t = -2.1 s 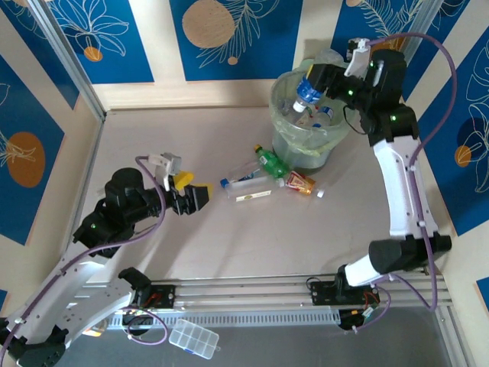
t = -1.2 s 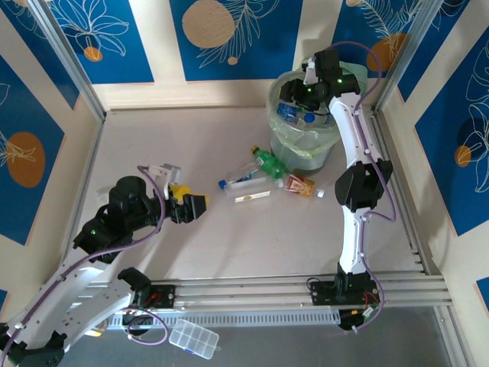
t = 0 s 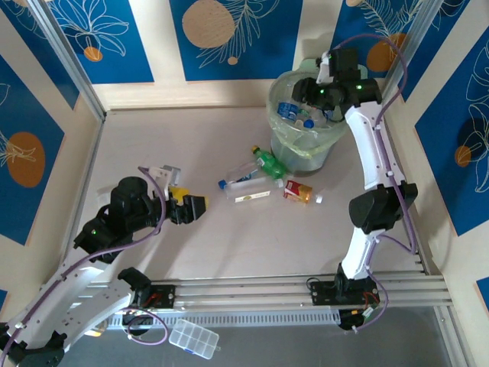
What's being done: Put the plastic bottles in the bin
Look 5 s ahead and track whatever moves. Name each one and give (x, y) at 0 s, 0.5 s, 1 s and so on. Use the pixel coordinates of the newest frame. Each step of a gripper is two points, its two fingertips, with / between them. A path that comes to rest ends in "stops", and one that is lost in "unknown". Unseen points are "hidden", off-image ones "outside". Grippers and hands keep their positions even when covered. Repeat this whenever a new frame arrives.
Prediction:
bottle with red and gold label: (300, 193) (300, 193) (300, 193) (300, 194) (300, 196) (298, 199) (284, 209) (271, 219) (263, 226) (261, 228) (266, 203)
robot's left gripper: (186, 190)/(205, 196) (184, 200)/(203, 203) (178, 203)/(197, 204) (174, 206)/(193, 206) (174, 206)/(193, 207) (174, 207)/(193, 207) (175, 208)/(195, 209) stops
robot's right gripper: (302, 94)/(315, 98) (275, 147)/(295, 140) (260, 194)/(282, 177) (284, 193)/(305, 176) (290, 196)/(306, 180) (289, 198)/(301, 186) (269, 207)/(285, 202) (260, 217)/(280, 209) (257, 224)/(275, 215) (255, 227)/(272, 218) (253, 206)/(268, 198)

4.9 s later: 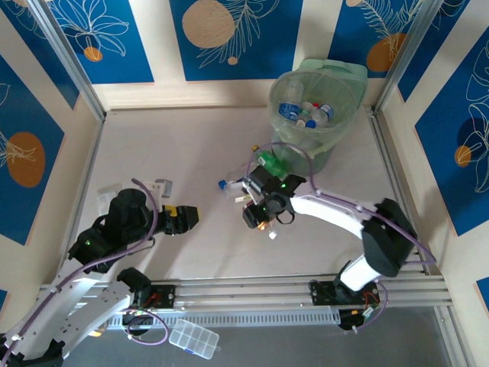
bottle with red and gold label: (261, 219) (289, 141) (325, 85) (325, 99) (324, 114) stops
robot's left gripper: (178, 207)/(197, 208) (184, 200)/(201, 202) (184, 199)/(202, 202) (184, 199)/(202, 202) (184, 199)/(202, 202) (184, 198)/(203, 201) (203, 197)/(223, 203) (227, 175)/(250, 188) (239, 176)/(260, 190) (241, 185)/(258, 197) (241, 192)/(255, 203)
robot's right gripper: (255, 217)/(269, 209) (284, 137)/(301, 135) (323, 81)/(340, 85) (321, 99)/(340, 102) (318, 98)/(343, 101) (309, 85)/(333, 87) (284, 148)/(301, 148) (301, 166)/(319, 165) (306, 168)/(324, 167) stops

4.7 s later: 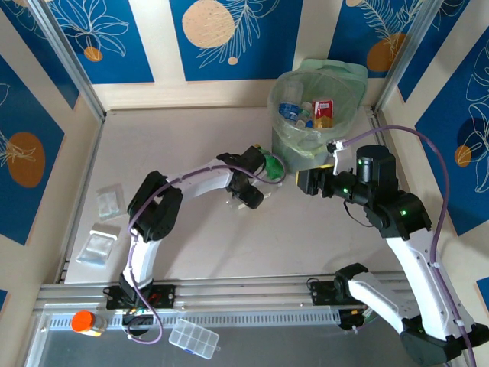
clear bottle with cream label: (253, 195) (250, 198) (243, 196) (243, 184) (246, 172) (246, 167) (249, 168) (268, 150) (305, 110) (342, 69) (341, 74)
robot's left gripper: (239, 188)/(256, 201) (242, 194)/(253, 202) (231, 197)/(242, 205) (237, 191)/(247, 195) (245, 178)/(248, 178) (246, 177)/(247, 178) (244, 180)/(246, 182) (214, 175)/(228, 181) (181, 178)/(204, 186) (180, 184)/(203, 195) (180, 184)/(203, 194)
robot's right gripper: (304, 170)/(323, 167) (303, 170)/(322, 168) (302, 172)/(321, 170) (283, 166)/(297, 166) (258, 164)/(265, 163) (247, 164)/(250, 162) (249, 161)/(251, 161) (271, 146)/(277, 146) (321, 86)/(331, 91) (347, 62)/(361, 66) (340, 82)/(353, 82)

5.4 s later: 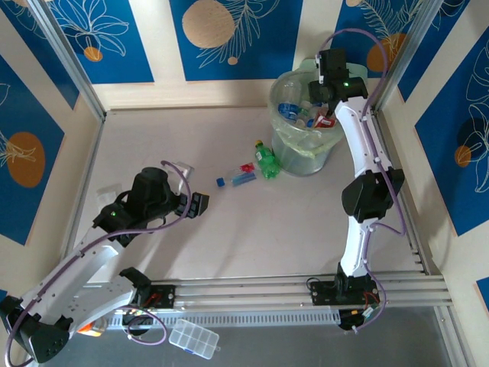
clear bottle with blue cap: (239, 175) (239, 175) (239, 175) (239, 175) (239, 175) (239, 175) (239, 175) (236, 173) (230, 176) (223, 180) (215, 185)
robot's left gripper: (181, 183)/(204, 193) (180, 183)/(203, 192) (180, 182)/(203, 191) (181, 183)/(204, 192) (192, 182)/(214, 190) (216, 163)/(240, 171) (228, 165)/(248, 176) (233, 173)/(244, 179) (226, 168)/(238, 173) (215, 178)/(226, 179) (215, 186)/(222, 184)
robot's right gripper: (325, 92)/(345, 89) (326, 83)/(343, 82) (326, 89)/(336, 89) (295, 93)/(313, 91) (270, 168)/(285, 163) (284, 185)/(300, 180) (295, 188)/(310, 186) (296, 189)/(310, 189) (293, 188)/(306, 188) (272, 185)/(283, 185) (253, 176)/(263, 178)

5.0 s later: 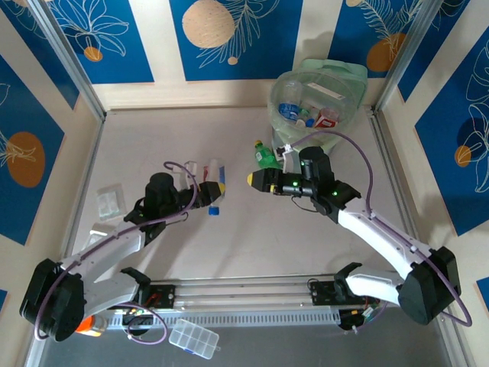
clear bottle with blue cap: (215, 185) (218, 182) (221, 179) (225, 176) (230, 174) (239, 167) (289, 109) (311, 88) (309, 100) stops
robot's left gripper: (215, 186)/(222, 183) (224, 180)/(226, 175) (230, 177)/(230, 173) (231, 176)/(230, 172) (228, 179)/(228, 174) (213, 178)/(222, 178) (180, 173)/(201, 178) (176, 176)/(199, 182) (177, 176)/(200, 182) (174, 175)/(197, 181) (172, 174)/(196, 181)
robot's right gripper: (252, 175)/(262, 177) (238, 166)/(250, 170) (226, 158)/(233, 165) (224, 159)/(228, 165) (225, 159)/(228, 162) (243, 151)/(247, 155) (301, 85)/(309, 88) (314, 75)/(325, 78) (307, 95)/(321, 95) (306, 90)/(329, 91) (310, 87)/(326, 89)

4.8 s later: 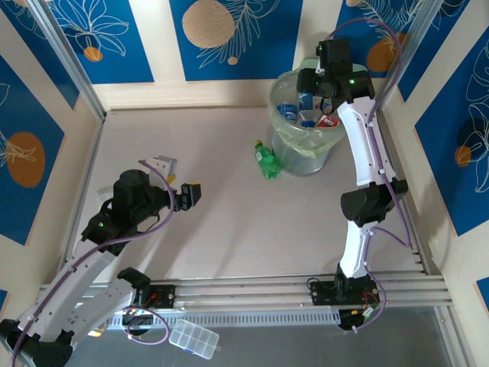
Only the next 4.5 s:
green bottle with yellow cap: (266, 161) (266, 161) (266, 161) (266, 161) (264, 161) (262, 162) (259, 164) (254, 180) (253, 194) (253, 201)
robot's left gripper: (173, 175)/(196, 181) (172, 174)/(195, 180) (174, 181)/(197, 182) (176, 216)/(193, 204) (174, 214)/(191, 202) (175, 214)/(191, 202) (175, 210)/(191, 199) (178, 204)/(193, 196) stops
robot's right gripper: (312, 81)/(332, 84) (309, 97)/(322, 99) (278, 102)/(298, 100) (245, 159)/(262, 148) (256, 160)/(273, 147) (258, 167)/(274, 155) (257, 170)/(270, 162) (253, 184)/(266, 178) (251, 202)/(266, 195) (249, 198)/(264, 191)

